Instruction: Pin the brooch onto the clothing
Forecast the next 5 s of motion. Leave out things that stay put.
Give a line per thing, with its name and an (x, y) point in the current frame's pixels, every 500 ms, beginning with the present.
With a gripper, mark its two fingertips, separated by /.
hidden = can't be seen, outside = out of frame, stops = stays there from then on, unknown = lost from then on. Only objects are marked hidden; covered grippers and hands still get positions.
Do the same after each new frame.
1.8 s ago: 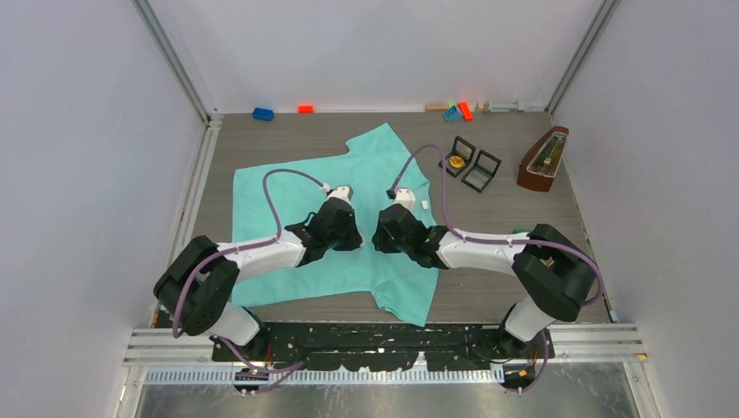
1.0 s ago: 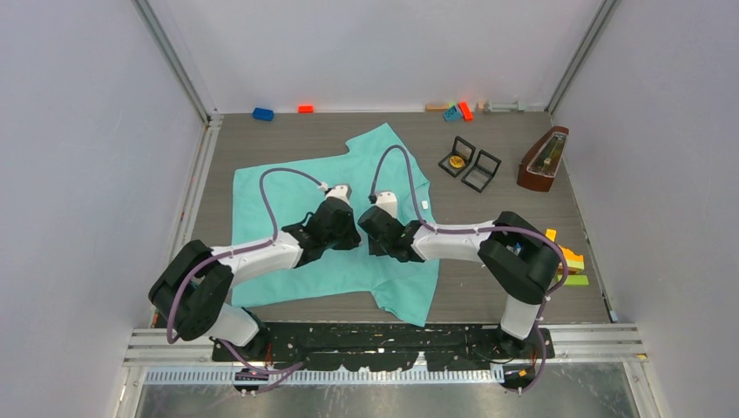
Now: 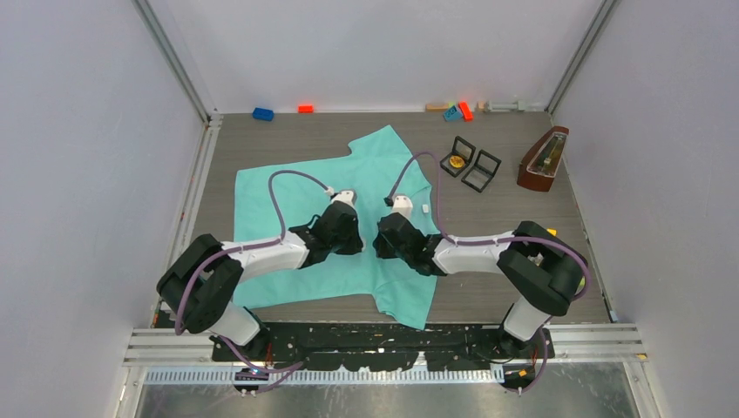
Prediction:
robot's right gripper: (376, 243)/(376, 243) (373, 242)/(373, 242) (369, 245)/(370, 245) (367, 250)/(368, 250) (364, 253)/(368, 252) (378, 243)/(394, 239) (378, 253)/(394, 249) (371, 254)/(382, 250) (374, 254)/(374, 253) (373, 258)/(373, 257) (371, 259)/(380, 256)

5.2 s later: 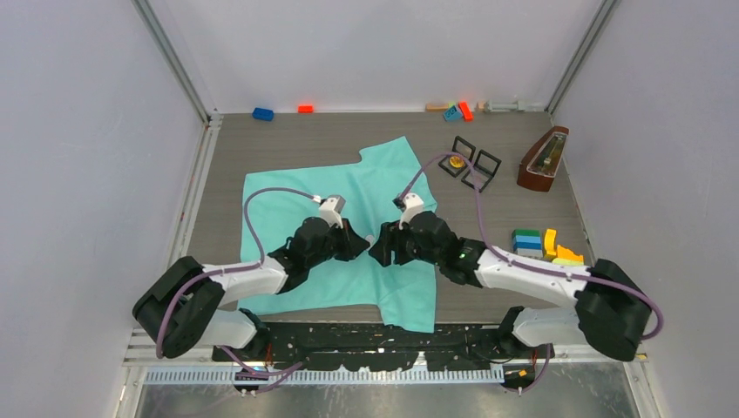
round white brooch: (369, 240) (367, 241) (369, 247) (372, 256) (372, 257) (372, 257) (371, 255) (371, 254) stops
robot's left gripper: (367, 242)/(368, 242) (365, 241)/(366, 241) (366, 249)/(366, 250) stops
robot's right gripper: (371, 251)/(388, 245) (387, 256)/(404, 248) (385, 254)/(400, 241) (379, 263)/(390, 250) (376, 263)/(381, 254) (373, 262)/(377, 256) (372, 261)/(374, 257) (371, 260)/(372, 257) (371, 258)/(373, 255) stops

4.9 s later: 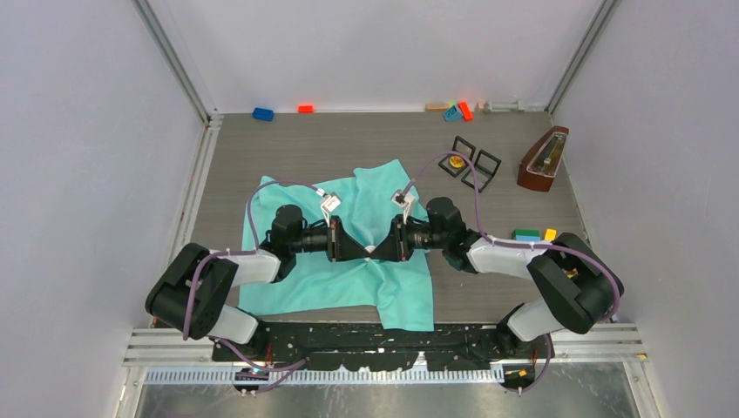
robot's left gripper: (369, 253)/(369, 253) (369, 251)/(370, 251) (353, 245)/(368, 255) (304, 201)/(332, 204) (253, 196)/(288, 192) (244, 196)/(280, 193) (245, 198)/(280, 195) (245, 198)/(280, 195) (245, 198)/(281, 195) (246, 199)/(281, 195) (264, 201)/(294, 199)
robot's right gripper: (372, 253)/(374, 252) (374, 251)/(375, 250) (380, 242)/(390, 236) (406, 207)/(431, 206) (449, 174)/(469, 172) (453, 166)/(464, 162) (452, 164)/(462, 160) (450, 163)/(459, 158) (452, 160)/(458, 156) (455, 153)/(456, 153) (446, 155)/(446, 155)

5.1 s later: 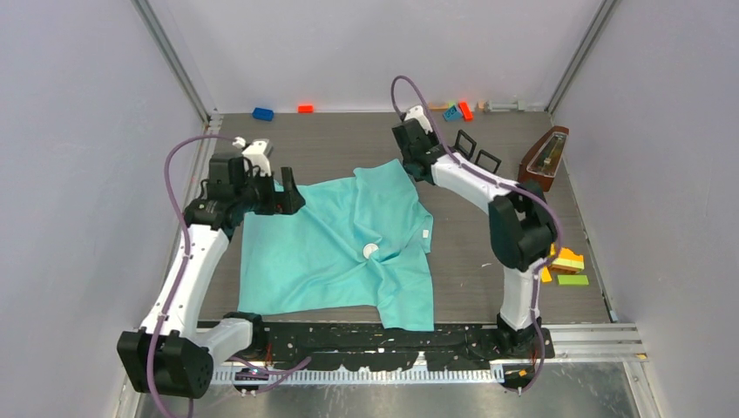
round orange and white brooch: hidden hidden (388, 247) (380, 258) (380, 259) (379, 261) (379, 260) (378, 261) (376, 263) (368, 267) (356, 272)
robot's left gripper: (275, 200)/(305, 201) (334, 236)/(356, 246) (359, 264)/(366, 273) (366, 265)/(369, 271) (372, 266)/(373, 268) (376, 263)/(376, 264) (375, 262)/(375, 263) (375, 263)/(375, 263) (373, 266)/(373, 266) (366, 270)/(367, 270) (352, 275)/(353, 275)
robot's right gripper: (439, 154)/(440, 153) (413, 211)/(413, 211) (392, 250)/(392, 250) (386, 255)/(386, 255) (386, 257)/(386, 257) (385, 260)/(385, 260) (383, 261)/(385, 259) (381, 261)/(382, 260) (377, 264)/(378, 264) (386, 259)/(395, 256) (396, 269)/(407, 267)

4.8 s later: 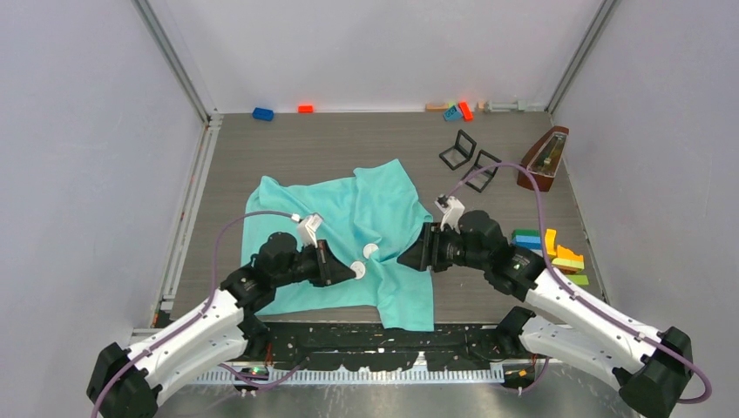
round white brooch: (371, 251) (371, 251) (370, 252) (369, 258) (369, 261) (365, 266) stops
robot's right gripper: (398, 260)/(409, 258) (381, 272)/(393, 268) (374, 264)/(377, 263) (376, 270)/(377, 270) (372, 271)/(373, 271) (366, 277)/(367, 277) (367, 280)/(367, 280) (367, 274)/(367, 274) (365, 280)/(366, 279) (364, 279)/(372, 275) (367, 280)/(377, 276)

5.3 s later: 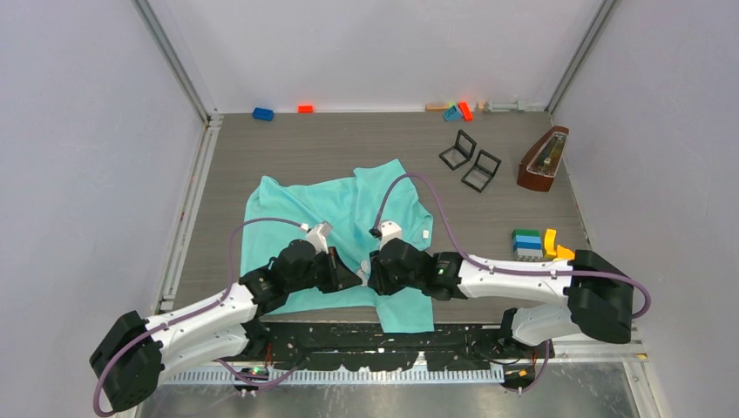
robot's right gripper: (370, 284)/(375, 281) (371, 285)/(371, 284) (370, 289)/(370, 289) (373, 281)/(386, 274) (382, 273)/(390, 253) (367, 274)/(369, 253) (369, 286)/(367, 268) (362, 282)/(361, 271) (364, 285)/(364, 275) (362, 283)/(362, 277) (360, 278)/(360, 275)

